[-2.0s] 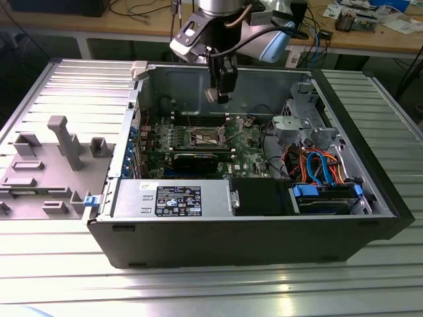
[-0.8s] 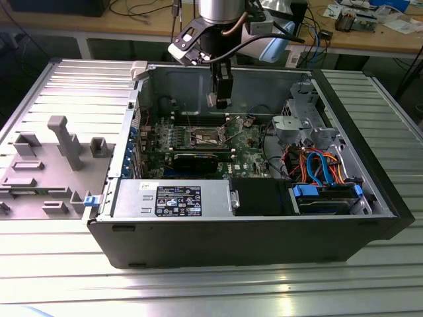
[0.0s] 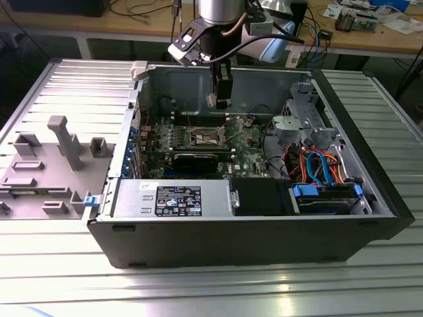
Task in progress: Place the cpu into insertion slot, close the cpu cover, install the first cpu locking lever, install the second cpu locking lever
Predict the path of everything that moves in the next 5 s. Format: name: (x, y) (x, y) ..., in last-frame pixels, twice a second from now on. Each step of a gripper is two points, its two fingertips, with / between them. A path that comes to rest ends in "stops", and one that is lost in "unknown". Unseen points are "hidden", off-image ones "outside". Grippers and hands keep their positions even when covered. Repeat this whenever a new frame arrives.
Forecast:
silver square CPU chip: (219, 100) (219, 100) (219, 100) (218, 102) (217, 106) (216, 108) (215, 110) (214, 111) (214, 113) (213, 114) (212, 116)
gripper: (220, 108)/(218, 95) (220, 108)/(218, 95) (220, 108)/(218, 95) (220, 110)/(218, 97) (218, 113)/(217, 101) (216, 117)/(215, 104) (216, 117)/(214, 105) (216, 117)/(214, 105) (216, 117)/(214, 105) (215, 120)/(214, 108) (212, 124)/(211, 111)

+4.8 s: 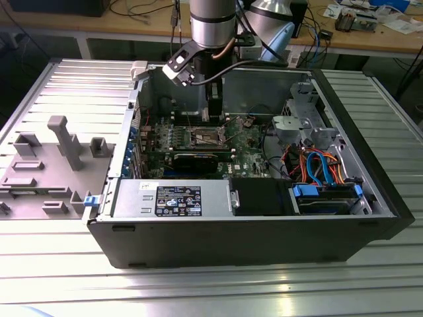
silver square CPU chip: (213, 115) (211, 118) (210, 120) (210, 121) (210, 121) (210, 122) (209, 124) (209, 127) (209, 129) stops
gripper: (213, 123)/(212, 110) (211, 126)/(210, 113) (210, 128)/(209, 115) (210, 128)/(209, 115) (210, 128)/(209, 115) (210, 129)/(209, 116) (210, 132)/(209, 120) (209, 135)/(209, 122) (209, 138)/(208, 125) stops

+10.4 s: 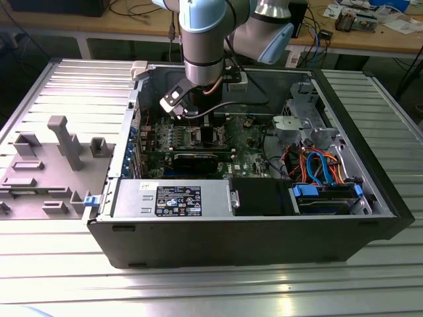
gripper: (207, 145)/(206, 129) (207, 145)/(206, 129) (206, 143)/(206, 127) (206, 141)/(205, 125) (205, 140)/(205, 127) (205, 137)/(205, 132) (205, 134)/(205, 134) (205, 134)/(205, 134) (205, 134)/(205, 134) (205, 134)/(205, 134) (205, 131)/(205, 131)

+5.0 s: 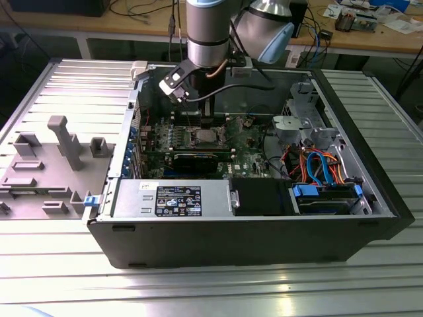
gripper: (205, 131)/(205, 131) (206, 126)/(206, 126) (206, 126)/(206, 126) (205, 126)/(205, 126) (205, 126)/(205, 126) (205, 126)/(205, 126) (205, 124)/(205, 124) (206, 123)/(206, 122) (206, 120)/(206, 120) stops

